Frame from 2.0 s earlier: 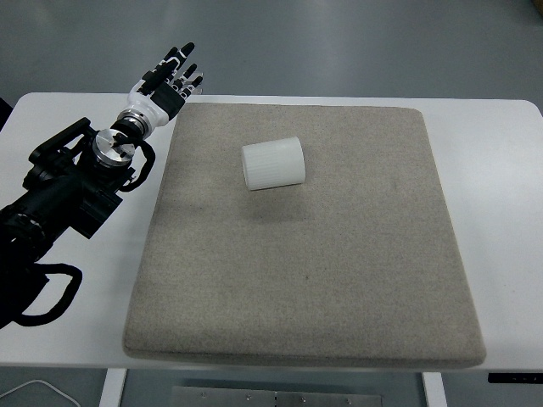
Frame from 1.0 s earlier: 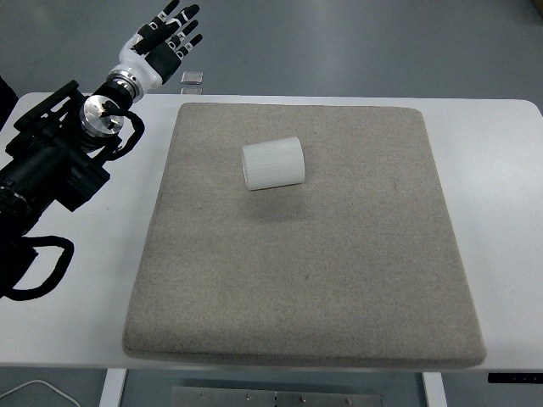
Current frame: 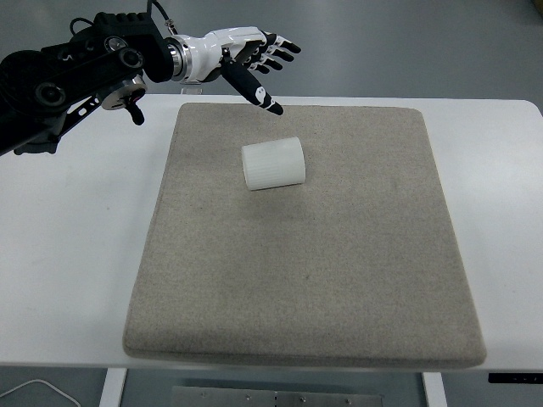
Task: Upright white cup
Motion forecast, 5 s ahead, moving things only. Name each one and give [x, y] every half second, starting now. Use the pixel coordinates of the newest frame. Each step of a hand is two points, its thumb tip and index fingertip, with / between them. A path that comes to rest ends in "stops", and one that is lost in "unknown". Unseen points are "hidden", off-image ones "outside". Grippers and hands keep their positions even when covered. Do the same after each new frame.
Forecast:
white cup: [274, 164] [274, 164] [274, 164] [274, 164] [273, 165] [272, 167] [271, 168] [275, 171] [278, 165] [278, 149] [282, 132]
black and white robot hand: [281, 113]/[299, 50] [272, 148]/[295, 92] [271, 172]/[297, 121] [273, 179]/[297, 129] [275, 186]/[299, 138] [275, 187]/[299, 143] [274, 187]/[297, 146] [277, 189]/[301, 149] [281, 183]/[304, 141] [281, 166]/[301, 123] [285, 149]/[300, 102]

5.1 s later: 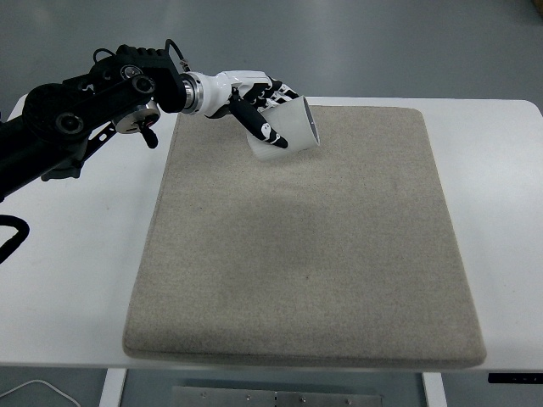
white cup: [283, 129] [284, 107] [281, 87] [278, 69] [274, 72] [273, 75] [275, 84] [276, 88] [270, 103] [263, 124] [246, 131]
black and white robot hand: [286, 146]/[300, 98] [286, 124]/[292, 74] [279, 101]/[278, 49] [274, 84]/[266, 31] [269, 89]/[256, 35] [268, 92]/[252, 39] [269, 101]/[250, 50] [271, 105]/[252, 54] [265, 120]/[249, 69] [258, 141]/[246, 89] [243, 147]/[232, 96]

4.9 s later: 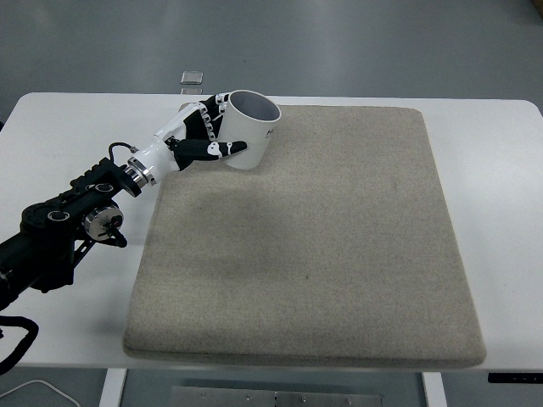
white cup: [249, 129] [235, 137] [235, 142] [236, 145] [221, 152] stops
black and white robot hand: [245, 146]/[234, 94] [234, 152]/[223, 105] [235, 158]/[223, 109] [237, 157]/[228, 103] [236, 155]/[228, 97] [229, 135]/[222, 73] [217, 72]/[204, 6] [179, 15]/[150, 0] [158, 14]/[120, 0] [155, 27]/[137, 18] [167, 35]/[152, 30]

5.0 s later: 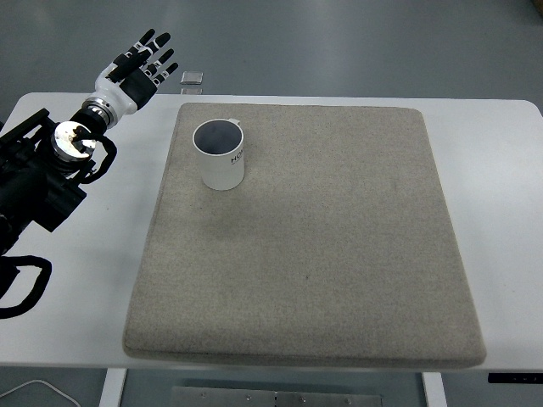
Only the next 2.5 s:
black and white robot hand: [168, 36]/[153, 31] [179, 38]/[164, 34] [182, 39]/[166, 34] [181, 39]/[165, 34] [183, 40]/[168, 36] [187, 42]/[173, 38]

